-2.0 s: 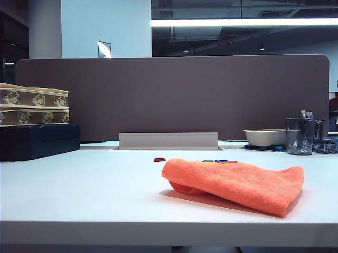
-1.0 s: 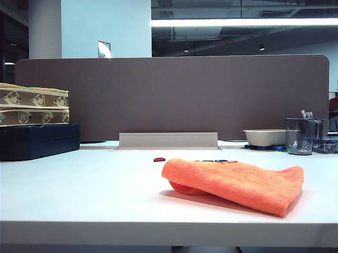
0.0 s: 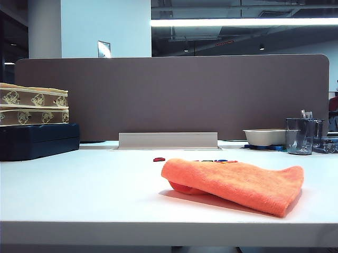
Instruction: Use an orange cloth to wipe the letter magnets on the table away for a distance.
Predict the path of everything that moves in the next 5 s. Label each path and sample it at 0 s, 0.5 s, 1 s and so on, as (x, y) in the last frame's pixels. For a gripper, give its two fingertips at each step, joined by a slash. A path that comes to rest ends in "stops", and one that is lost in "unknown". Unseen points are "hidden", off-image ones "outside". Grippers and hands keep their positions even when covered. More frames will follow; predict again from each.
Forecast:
orange cloth: (236, 184) (236, 184) (236, 184) (236, 184) (236, 184) (236, 184) (236, 185) (234, 183) (233, 180) (231, 182) (230, 176)
robot's left gripper: outside (17, 12)/(26, 6) (128, 50)/(136, 49) (167, 92)/(180, 92) (218, 114)/(234, 112) (225, 143)/(245, 142) (234, 170)/(261, 172) (237, 171)/(250, 173) (247, 164)/(248, 164) (226, 170)/(258, 175) (233, 177)/(239, 179)

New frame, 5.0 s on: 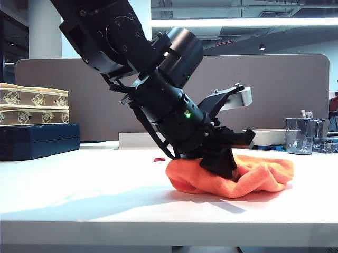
orange cloth: (230, 176) (251, 156) (279, 125) (271, 145) (249, 162) (229, 160) (207, 158) (182, 156) (176, 152) (170, 145) (176, 150)
dark red letter magnet: (159, 159) (159, 159) (159, 159) (159, 159) (159, 159) (159, 159) (158, 159) (150, 160) (142, 161) stops
yellow letter magnet: hidden hidden (180, 169) (180, 169) (180, 169) (177, 169) (166, 170) (160, 170) stops
yellow letter magnet: hidden hidden (204, 167) (204, 167) (202, 167) (190, 167) (172, 167) (151, 167) (148, 167) stops
blue letter magnet: hidden hidden (183, 162) (183, 162) (182, 162) (175, 162) (159, 163) (141, 164) (138, 164) stops
green letter magnet: hidden hidden (181, 164) (181, 164) (181, 164) (180, 164) (167, 164) (147, 165) (144, 165) stops
green letter magnet: hidden hidden (208, 161) (208, 161) (206, 161) (199, 160) hidden hidden hidden hidden hidden
orange letter magnet: hidden hidden (231, 162) (231, 162) hidden hidden hidden hidden hidden (185, 155) hidden
robot's left gripper: (235, 177)/(239, 177) (271, 135)/(273, 135) (291, 117)/(293, 117) (276, 148)/(277, 148) (253, 159)/(255, 159) (232, 158)/(234, 158) (210, 161)/(212, 161) (185, 157)/(186, 157) (183, 152)/(185, 152) (177, 142)/(178, 142) (183, 149)/(184, 149)

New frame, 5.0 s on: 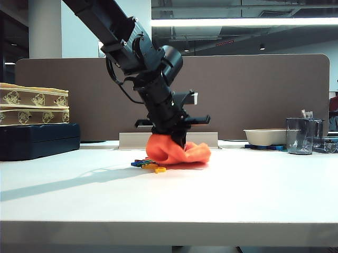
orange cloth: (176, 150) (170, 155) (153, 154) (130, 153) (99, 151) (75, 149) (111, 122) (175, 122) (198, 142) (161, 160) (107, 162)
dark red letter magnet: (140, 161) (134, 161) (119, 161) (105, 161) hidden hidden (75, 155) (75, 155) (75, 155) (75, 155) hidden
yellow letter magnet: (160, 170) (160, 170) (160, 170) (160, 170) (160, 170) (160, 170) (160, 170) (160, 170) (157, 170) (123, 171) hidden
yellow letter magnet: (148, 167) (145, 167) (132, 167) (115, 165) (96, 164) (95, 164) (95, 164) (95, 164) (95, 164) (95, 164) hidden
blue letter magnet: (138, 164) (132, 164) (119, 163) (99, 163) (71, 163) (67, 164) (67, 164) (67, 164) (67, 164) (67, 164) (45, 165)
green letter magnet: (144, 165) (137, 166) (123, 166) (105, 165) (85, 164) (84, 164) (84, 164) (84, 164) (84, 164) (84, 164) hidden
robot's left gripper: (182, 150)/(184, 150) (173, 159)/(174, 160) (157, 158)/(158, 158) (134, 157)/(135, 157) (104, 153)/(106, 153) (77, 152)/(79, 152) (111, 115)/(112, 115) (197, 118)/(198, 118) (208, 136)/(209, 136) (180, 158)/(182, 158) (114, 154)/(116, 154)

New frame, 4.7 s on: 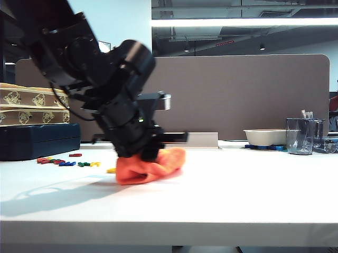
orange cloth: (149, 166) (88, 161) (79, 136) (105, 97) (137, 96) (171, 108) (195, 124) (185, 138) (193, 138) (195, 140) (170, 146)
yellow letter magnet: (113, 171) hidden hidden (35, 171) stops
yellow letter magnet: (95, 164) hidden hidden (59, 162) stops
blue letter magnet: (67, 164) (35, 166) (21, 167) (19, 167) stops
green letter magnet: (84, 164) hidden hidden (47, 162) stops
dark red letter magnet: (59, 162) hidden hidden (34, 162) stops
robot's left gripper: (155, 163)/(157, 163) (95, 152)/(96, 152) (59, 143)/(60, 144) (99, 86)/(101, 86) (138, 86)/(140, 86) (176, 99)/(177, 98) (198, 117)/(199, 117) (189, 130)/(190, 130) (184, 134)/(186, 134) (197, 148)/(199, 148) (174, 139)/(175, 138)

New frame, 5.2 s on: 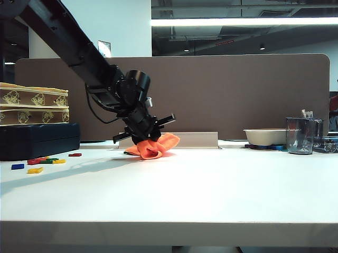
orange cloth: (153, 147) (156, 145) (133, 145) (101, 143) (97, 127) (99, 77) (92, 59) (89, 70) (113, 78) (131, 114) (123, 157)
green letter magnet: (128, 153) (128, 153) hidden hidden (67, 153) stops
robot's left gripper: (156, 143)/(158, 143) (158, 142)/(159, 141) (135, 142)/(136, 142) (99, 139)/(101, 139) (95, 127)/(96, 126) (101, 73)/(102, 73) (92, 40)/(94, 40) (91, 64)/(92, 63) (122, 71)/(123, 70) (145, 112)/(147, 111) (142, 134)/(155, 130)

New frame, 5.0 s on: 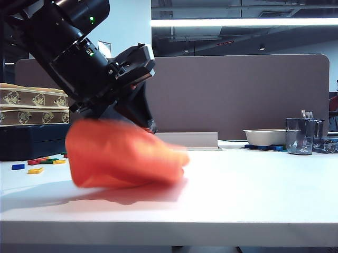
orange cloth: (123, 156) (127, 180) stops
robot's left gripper: (142, 134)/(155, 131) (136, 104)/(151, 98) (89, 26)/(105, 18) outside outside outside outside outside outside outside outside

